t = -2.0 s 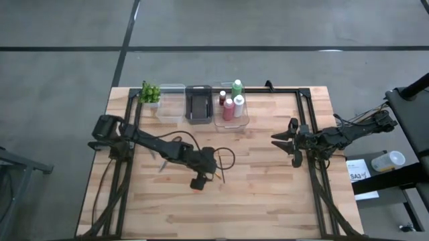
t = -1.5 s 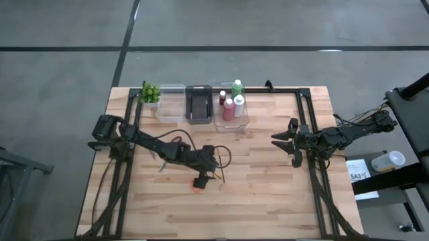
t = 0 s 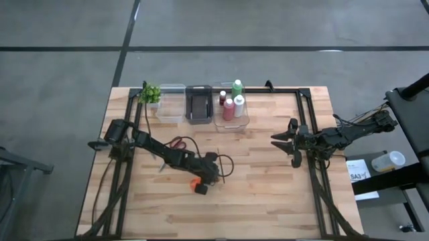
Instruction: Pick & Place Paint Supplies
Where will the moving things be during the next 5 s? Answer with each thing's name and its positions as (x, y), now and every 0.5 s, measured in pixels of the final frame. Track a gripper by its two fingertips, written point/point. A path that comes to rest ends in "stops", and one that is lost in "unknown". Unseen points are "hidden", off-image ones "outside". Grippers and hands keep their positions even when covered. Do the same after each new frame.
paintbrush with orange bristles: hidden hidden hidden hidden hidden (190, 141) (187, 130) (188, 112) (192, 105) stops
orange scissors: (198, 181) (194, 186) (192, 191) stops
robot's left gripper: (219, 175)/(217, 180) (218, 176)/(218, 177) (218, 176)/(218, 177) (216, 174)/(216, 175) (210, 169)/(210, 169) (206, 148)/(206, 149) (196, 119)/(196, 119) (195, 90)/(195, 90) (197, 85)/(197, 85) (198, 88)/(198, 88) (194, 86)/(194, 86)

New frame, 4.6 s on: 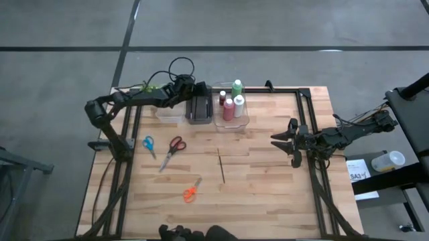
paintbrush with orange bristles: (196, 104) (193, 103) (191, 104) (193, 105) (197, 105) (201, 106) (204, 107) stops
robot's left gripper: (198, 88)/(198, 88) (194, 87)/(194, 87) (191, 92)/(191, 92) (191, 91)/(194, 90) (191, 91)/(195, 90) (191, 91)/(195, 90) (191, 91)/(195, 90) (191, 92)/(195, 91) (196, 91)/(200, 91) (201, 100)/(205, 102) (200, 131)/(203, 133)

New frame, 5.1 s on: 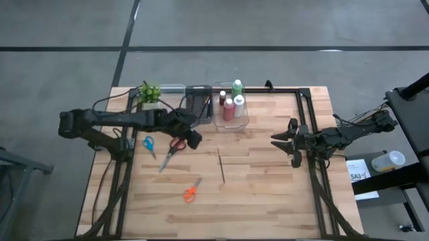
thin black paintbrush: (221, 166) (221, 166) (221, 166) (221, 166) (221, 166) (221, 167) (221, 167) (218, 167) (213, 158) (200, 135) (192, 110)
robot's left gripper: (199, 138)/(202, 140) (201, 154)/(205, 155) (217, 160)/(222, 161) (218, 163)/(224, 163) (219, 163)/(224, 163) (219, 163)/(221, 163) (219, 165)/(220, 165) (217, 164)/(218, 164) (212, 157)/(213, 157) (198, 130)/(199, 130) (192, 105)/(193, 105)

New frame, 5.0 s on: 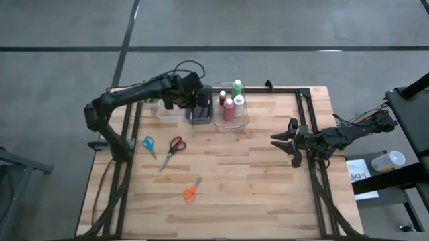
thin black paintbrush: (192, 110) (193, 97) (195, 101) (197, 104) stops
robot's left gripper: (192, 105)/(193, 105) (189, 87)/(190, 87) (194, 95)/(195, 95) (195, 101)/(196, 101) (195, 102)/(196, 102) (194, 102)/(198, 102) (193, 100)/(197, 100) (181, 98)/(185, 100) (175, 118)/(179, 121) (178, 137)/(182, 139) (181, 144)/(185, 147)

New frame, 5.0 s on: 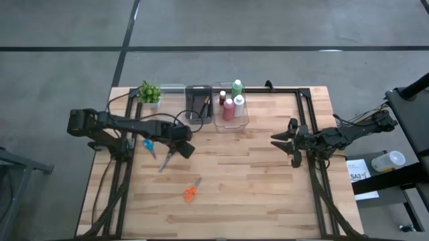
red and black scissors: (172, 153) (172, 153) (172, 153) (172, 156) (171, 154) (170, 145) (169, 125) (167, 106) (168, 96) (170, 97) (171, 98)
robot's left gripper: (181, 144)/(185, 147) (183, 146)/(186, 148) (183, 147)/(185, 149) (184, 148)/(184, 148) (183, 148)/(183, 149) (181, 139)/(182, 139) (179, 111)/(180, 111) (175, 86)/(176, 86) (177, 87)/(178, 87) stops

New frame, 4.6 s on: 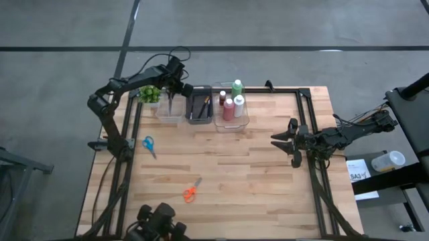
robot's left gripper: (179, 89)/(180, 89) (177, 88)/(181, 90) (177, 86)/(180, 87) (173, 79)/(177, 80) (177, 100)/(181, 101) (184, 117)/(187, 120) (189, 130)/(192, 132) (194, 152)/(198, 153) (185, 179)/(189, 181) (181, 189)/(185, 191) (181, 189)/(185, 192)

